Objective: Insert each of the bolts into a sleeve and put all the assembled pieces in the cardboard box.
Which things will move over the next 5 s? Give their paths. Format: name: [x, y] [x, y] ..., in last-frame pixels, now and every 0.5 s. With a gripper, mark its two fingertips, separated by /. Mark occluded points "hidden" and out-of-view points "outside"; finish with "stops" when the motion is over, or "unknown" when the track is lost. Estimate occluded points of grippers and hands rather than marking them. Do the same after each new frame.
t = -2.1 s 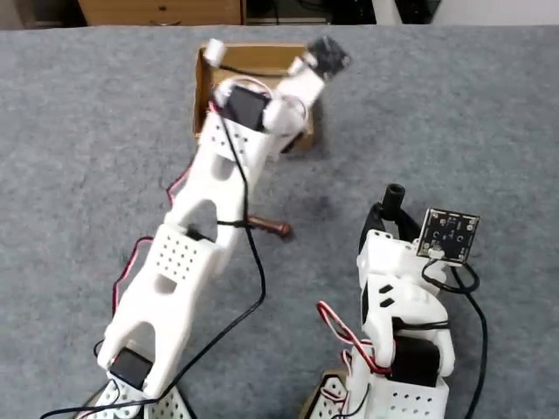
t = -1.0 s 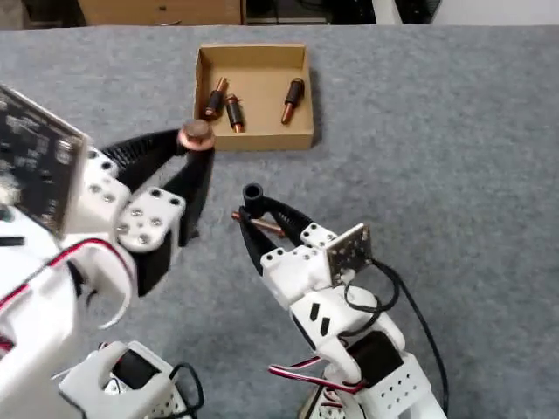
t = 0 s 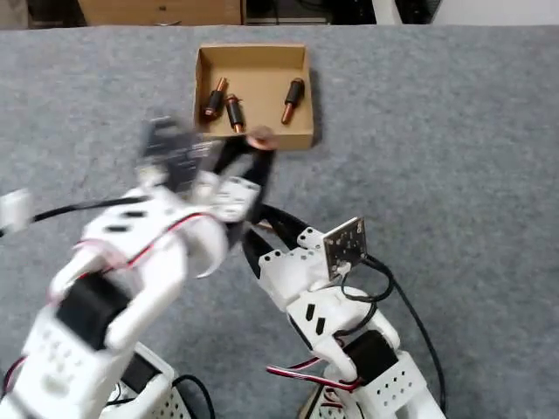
copper bolt: [260, 155] [252, 154] [249, 150] [253, 145] [259, 151] [269, 160] [277, 161] [286, 163] [275, 131] [261, 81] [263, 91]
black sleeve: [253, 207] [252, 203] [252, 200] [252, 201] [252, 202] hidden hidden hidden [274, 134] [261, 83] [263, 88]
left gripper: [249, 141]/[269, 149] [241, 140]/[260, 148] [238, 136]/[256, 144] [242, 131]/[261, 139] [249, 137]/[267, 146] [241, 148]/[258, 157] [202, 155]/[218, 161] [163, 162]/[177, 166] [103, 176]/[116, 179] [52, 206]/[67, 207] [59, 230]/[77, 230]
right gripper: [243, 219]/[262, 209] [242, 216]/[260, 205] [241, 214]/[260, 203] [242, 214]/[261, 204] [243, 215]/[262, 205] [248, 210]/[268, 200] [258, 195]/[280, 186] [269, 180]/[292, 172] [259, 141]/[283, 135] [247, 88]/[269, 85] [253, 84]/[277, 81]

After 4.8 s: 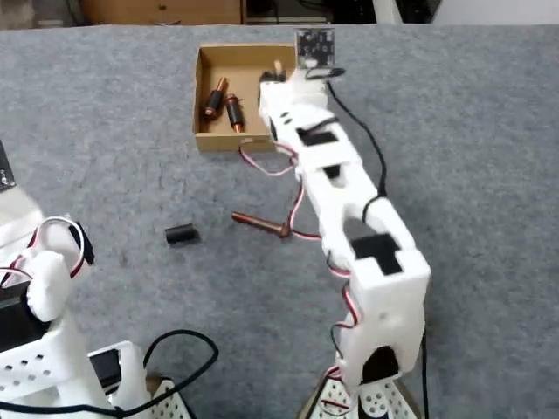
copper bolt: [277, 79] [243, 107] stops
black sleeve: [277, 80] [243, 99] stops
black sleeve: [182, 233] [182, 233] hidden hidden hidden hidden hidden hidden [186, 256] stops
left gripper: [58, 227]/[75, 227] [61, 234]/[80, 234] [49, 244]/[66, 245] [36, 254]/[51, 256] [26, 255]/[40, 257] [26, 255]/[40, 257] [31, 255]/[45, 258] [29, 253]/[44, 256] [29, 251]/[43, 254] [28, 249]/[42, 252] [26, 248]/[40, 250]
right gripper: [265, 76]/[284, 75] [236, 95]/[266, 91] [211, 147]/[239, 141] [186, 199]/[212, 192] [174, 239]/[197, 226] [176, 232]/[197, 220] [181, 233]/[203, 216] [181, 234]/[203, 218] [181, 248]/[206, 226] [183, 250]/[210, 227] [186, 247]/[215, 226]

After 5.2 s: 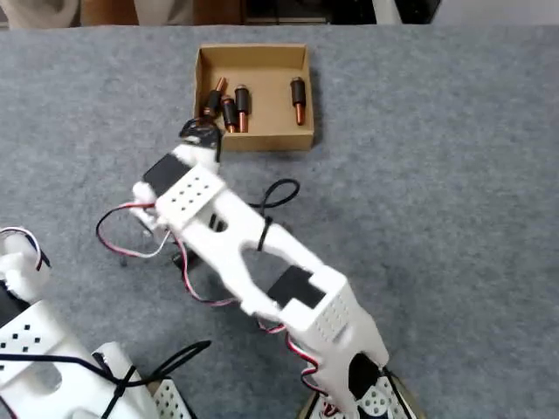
left gripper: [25, 247]/[39, 250] [25, 247]/[40, 250] [25, 248]/[40, 250] [25, 248]/[40, 251] [25, 248]/[40, 251] [54, 233]/[71, 234] [91, 213]/[109, 214] [173, 206]/[191, 217] [232, 205]/[245, 225] [240, 209]/[243, 232] [260, 212]/[260, 237]
right gripper: [187, 246]/[217, 226] [179, 256]/[206, 234] [175, 254]/[199, 235] [175, 254]/[194, 239] [175, 254]/[192, 242] [231, 201]/[248, 192] [301, 134]/[318, 129] [381, 169]/[399, 166] [455, 216]/[474, 213] [515, 241]/[533, 236] [517, 242]/[535, 237]

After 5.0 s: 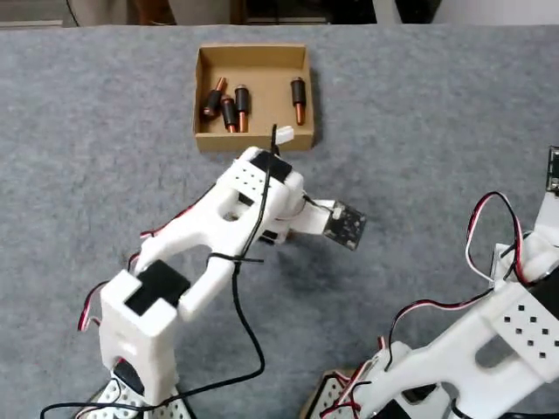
left gripper: [260, 212]/[260, 237] [261, 211]/[262, 234] [262, 210]/[265, 232] [262, 212]/[266, 234] [262, 211]/[268, 233] [263, 206]/[268, 226] [264, 206]/[268, 225] [266, 211]/[269, 226] [269, 214]/[271, 224] [265, 186]/[268, 196] [201, 134]/[215, 142]
right gripper: [517, 242]/[535, 237] [517, 242]/[535, 237] [517, 242]/[534, 237] [515, 242]/[533, 237] [516, 241]/[533, 236] [517, 240]/[534, 235] [518, 238]/[535, 233] [518, 238]/[536, 232] [517, 238]/[535, 233] [517, 238]/[535, 233] [414, 224]/[434, 219]

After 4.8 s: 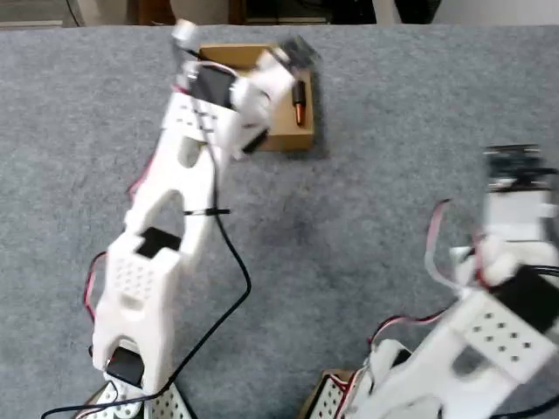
copper bolt: hidden [160, 131] [177, 137] [205, 147] [217, 157] [228, 167] [237, 174] [237, 175] [236, 176] stops
black sleeve: hidden [280, 191] [265, 197] [238, 207] [239, 211] [240, 216] stops
left gripper: [224, 137]/[232, 147] [167, 129]/[189, 135] [160, 129]/[186, 133] [186, 135]/[211, 139] [200, 146]/[223, 150] [214, 157]/[235, 161] [225, 164]/[245, 169] [226, 165]/[246, 170] [225, 166]/[245, 171] [223, 166]/[243, 171] [221, 164]/[241, 168]
right gripper: [472, 233]/[491, 230] [328, 210]/[349, 203] [254, 206]/[275, 197] [225, 214]/[248, 206] [227, 219]/[249, 211] [229, 224]/[249, 215] stops

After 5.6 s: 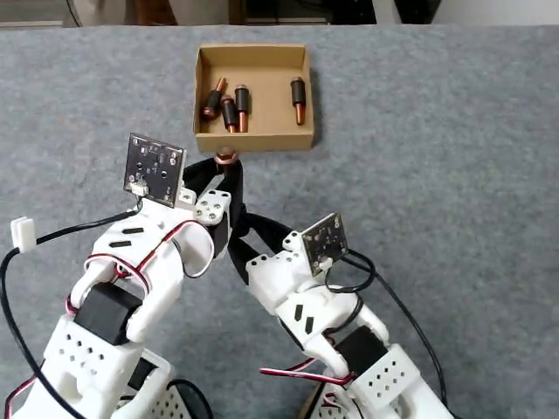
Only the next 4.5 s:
copper bolt: [230, 172] [234, 187] [238, 200] [243, 208] [267, 180] [272, 113] [260, 62] [257, 79] [265, 110] [266, 111]
black sleeve: [238, 219] [239, 219] [240, 219] [244, 217] [267, 184] [272, 117] [260, 64] [252, 59] hidden hidden
left gripper: [218, 162]/[238, 165] [222, 179]/[242, 183] [220, 193]/[244, 197] [208, 200]/[241, 205] [159, 210]/[189, 212] [114, 238]/[131, 237] [105, 248]/[120, 248] [105, 249]/[120, 249] [104, 247]/[119, 247] [102, 245]/[117, 244]
right gripper: [229, 227]/[248, 218] [230, 227]/[250, 218] [232, 226]/[251, 218] [235, 224]/[254, 216] [256, 189]/[277, 183] [259, 123]/[282, 120] [249, 73]/[271, 72] [246, 69]/[269, 68] [256, 74]/[280, 73] [259, 79]/[284, 77]

